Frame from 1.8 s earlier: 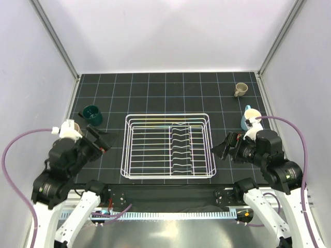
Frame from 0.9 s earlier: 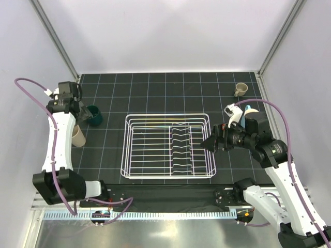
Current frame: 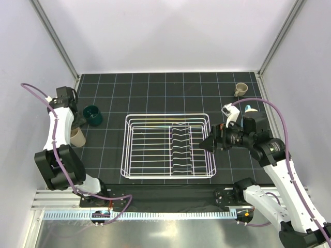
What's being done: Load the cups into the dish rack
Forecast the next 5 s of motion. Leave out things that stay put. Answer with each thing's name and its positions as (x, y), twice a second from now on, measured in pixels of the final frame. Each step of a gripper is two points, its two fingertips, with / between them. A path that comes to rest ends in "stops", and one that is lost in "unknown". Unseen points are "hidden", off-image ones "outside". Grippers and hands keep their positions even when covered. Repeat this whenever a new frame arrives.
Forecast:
tall beige cup: (77, 136) (76, 141) (80, 128) (97, 122) (114, 117) (132, 111) (133, 113) (133, 116) (138, 119) (151, 122) (158, 128)
robot's left gripper: (71, 133)/(80, 127) (78, 132)/(78, 132) (80, 121)/(80, 121) (111, 107)/(111, 107) (119, 109)/(119, 109) (118, 115)/(118, 115) (119, 116)/(119, 116) (119, 117)/(119, 117) (127, 122)/(118, 119) (115, 129)/(120, 120) (110, 140)/(118, 131)
robot's right gripper: (199, 145)/(212, 140) (199, 145)/(211, 141) (195, 148)/(207, 143) (174, 150)/(185, 144) (158, 128)/(165, 123) (146, 115)/(154, 113) (145, 106)/(151, 103) (142, 105)/(145, 103) (145, 110)/(150, 107) (153, 115)/(163, 111) (155, 122)/(166, 117)

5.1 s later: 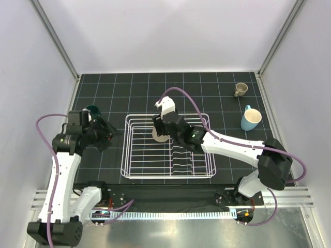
dark green mug: (93, 115) hidden hidden hidden hidden (93, 115) (93, 115) (93, 116) (101, 115) (110, 108) (122, 119)
robot's left gripper: (113, 143)/(121, 133) (111, 144)/(121, 136) (109, 141)/(120, 134) (107, 137)/(118, 130) (108, 136)/(119, 128) (105, 122)/(116, 114) (90, 110)/(101, 103) (96, 113)/(102, 109) (100, 114)/(100, 114) (117, 100)/(117, 100) (124, 117)/(124, 117)
robot's right gripper: (156, 124)/(167, 119) (156, 127)/(167, 121) (156, 128)/(166, 122) (155, 130)/(165, 124) (155, 137)/(171, 127) (165, 129)/(183, 117) (188, 157)/(204, 147) (190, 151)/(207, 143) (181, 144)/(200, 136) (159, 127)/(176, 117) (161, 113)/(177, 108)

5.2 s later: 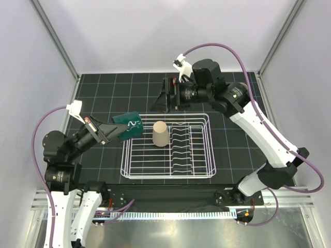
dark green mug: (128, 126) (131, 133) (132, 132) (130, 131) (129, 132) (128, 133) (126, 133) (126, 132) stops
robot's left gripper: (128, 125)/(128, 125) (130, 135)/(130, 135) (131, 136)/(131, 136) (129, 137)/(129, 137) (129, 140)/(129, 140) (128, 145)/(128, 145) (128, 142)/(128, 142) (127, 141)/(127, 141) (127, 141)/(127, 141) (126, 136)/(128, 140) (125, 133)/(130, 141)
robot's right gripper: (151, 109)/(166, 107) (133, 104)/(144, 109) (125, 111)/(132, 119) (122, 113)/(128, 121) (118, 117)/(122, 124) (115, 120)/(117, 123) (116, 120)/(118, 124) (114, 119)/(116, 122) (111, 120)/(112, 121) (112, 121)/(113, 122) (116, 121)/(116, 122)

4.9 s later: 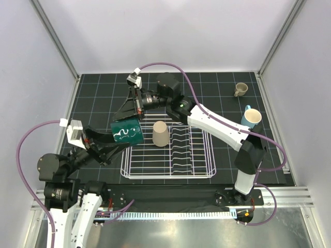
dark green mug: (127, 132) (135, 135) (146, 140) (153, 151) (158, 155) (162, 160) stops
robot's left gripper: (125, 133)/(129, 141) (123, 137)/(129, 147) (106, 136)/(117, 133) (97, 148)/(109, 140) (95, 148)/(107, 140) (94, 149)/(106, 140) (92, 149)/(106, 139) (94, 146)/(104, 137) (68, 151)/(75, 144) (59, 156)/(66, 150) (61, 157)/(67, 153)
robot's right gripper: (113, 121)/(114, 122) (122, 121)/(123, 121) (137, 126)/(139, 125) (146, 143)/(147, 142) (154, 150)/(156, 149) (154, 155)/(158, 151) (145, 151)/(155, 141) (156, 140)/(168, 129) (180, 157)/(191, 145) (187, 152)/(198, 140) (188, 151)/(200, 140)

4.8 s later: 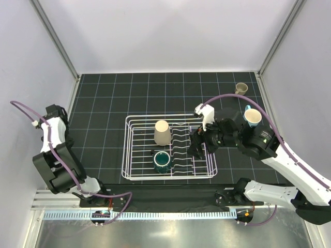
dark blue mug: hidden hidden hidden hidden (119, 88) (120, 85) (120, 86) (122, 88) (124, 90) (149, 102) (196, 121)
robot's left gripper: (59, 158)/(66, 153) (63, 158)/(66, 156) (68, 158)/(68, 158) (97, 123)/(97, 123) (117, 84)/(117, 84) (110, 80)/(110, 80) (111, 87)/(111, 87) (113, 90)/(113, 90) (114, 89)/(114, 89) (129, 103)/(126, 95) (127, 115)/(131, 106)
robot's right gripper: (188, 151)/(199, 140) (188, 151)/(200, 141) (187, 150)/(199, 140) (179, 145)/(191, 136) (168, 139)/(180, 132) (143, 120)/(153, 117) (134, 111)/(139, 108) (124, 103)/(128, 100) (125, 102)/(125, 102) (150, 108)/(152, 108) (197, 131)/(198, 131)

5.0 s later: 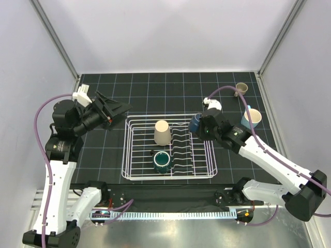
dark green mug: (162, 162) (162, 162) (162, 162) (162, 162) (164, 163) (166, 167) stops
dark blue mug: (197, 123) (199, 129) (198, 131) (198, 131) hidden (201, 132) stops
white wire dish rack: (169, 147) (169, 147) (169, 147) (169, 147) (171, 148) (173, 150) stops
robot's left gripper: (127, 116)/(131, 106) (126, 118)/(131, 108) (127, 119)/(131, 109) (127, 122)/(132, 111) (127, 124)/(132, 113) (127, 125)/(132, 113) (118, 134)/(125, 124) (118, 155)/(127, 149) (127, 152)/(130, 150) (130, 149)/(130, 149) (129, 144)/(129, 144)
robot's right gripper: (198, 133)/(199, 133) (201, 137)/(203, 137) (199, 137)/(201, 137) (198, 137)/(199, 137) (193, 139)/(203, 138) (194, 131)/(206, 131) (191, 114)/(203, 114) (209, 122)/(221, 123) (208, 129)/(219, 131) (207, 140)/(218, 142) (206, 140)/(215, 142)

